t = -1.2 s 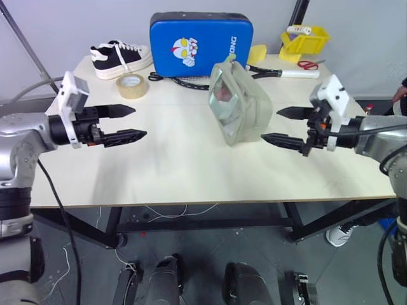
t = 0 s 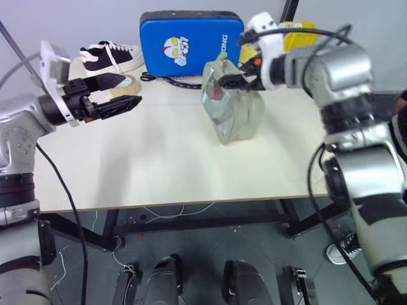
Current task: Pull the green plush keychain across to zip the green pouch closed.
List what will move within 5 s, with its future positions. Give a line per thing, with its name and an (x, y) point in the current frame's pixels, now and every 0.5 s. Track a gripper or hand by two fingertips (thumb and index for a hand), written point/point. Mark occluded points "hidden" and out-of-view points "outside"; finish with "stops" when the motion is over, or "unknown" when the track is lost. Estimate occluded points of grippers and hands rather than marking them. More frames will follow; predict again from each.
green pouch: (233, 102) (227, 105) (219, 119) (220, 135) (228, 134) (233, 137) (235, 137) (233, 136) (229, 136) (225, 137) (224, 137)
green plush keychain: (223, 57) (207, 62) (183, 83) (169, 110) (174, 114) (179, 115) (180, 114) (177, 104) (180, 94) (212, 106) (211, 106)
left gripper: (126, 78)/(142, 98) (129, 85)/(145, 105) (139, 100)/(153, 122) (150, 114)/(161, 138) (152, 112)/(164, 137) (155, 108)/(166, 132) (164, 105)/(176, 122) (168, 95)/(176, 105) (172, 84)/(176, 90) (185, 86)/(199, 102) (183, 114)/(189, 122)
right gripper: (235, 65)/(217, 82) (229, 78)/(217, 91) (231, 102)/(223, 112) (241, 121)/(235, 131) (260, 112)/(253, 129) (276, 117)/(270, 133) (276, 127)/(273, 133) (274, 128)/(271, 134) (270, 129)/(267, 135) (266, 128)/(262, 134) (264, 124)/(259, 136)
human hand: outside outside outside (368, 90)/(365, 92) outside outside (371, 97)/(369, 100) outside outside (390, 105)/(388, 107) (385, 104)/(383, 107)

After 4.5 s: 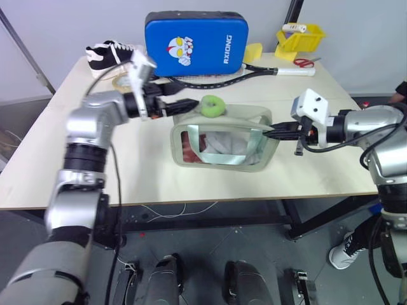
green plush keychain: (212, 106) (211, 106) (210, 106) (207, 103) (207, 100) (207, 102) (211, 96) (221, 92) (226, 100) (229, 97) (260, 108)
left gripper: (185, 86)/(199, 102) (183, 114)/(189, 122) (182, 130)/(183, 134) stops
right gripper: (266, 128)/(262, 134) (264, 124)/(259, 136) (242, 110)/(236, 131) (210, 97)/(203, 118) (211, 102)/(205, 112) (210, 103)/(205, 111) (216, 94)/(213, 99) (236, 89)/(234, 93) (244, 97)/(240, 106) (233, 91)/(227, 103) (263, 106)/(260, 111)
human hand: (390, 105)/(388, 107) (385, 104)/(383, 107) (382, 104)/(380, 107) outside (377, 105)/(374, 109) (388, 114)/(385, 118) outside outside outside (392, 117)/(388, 121) (383, 109)/(379, 113)

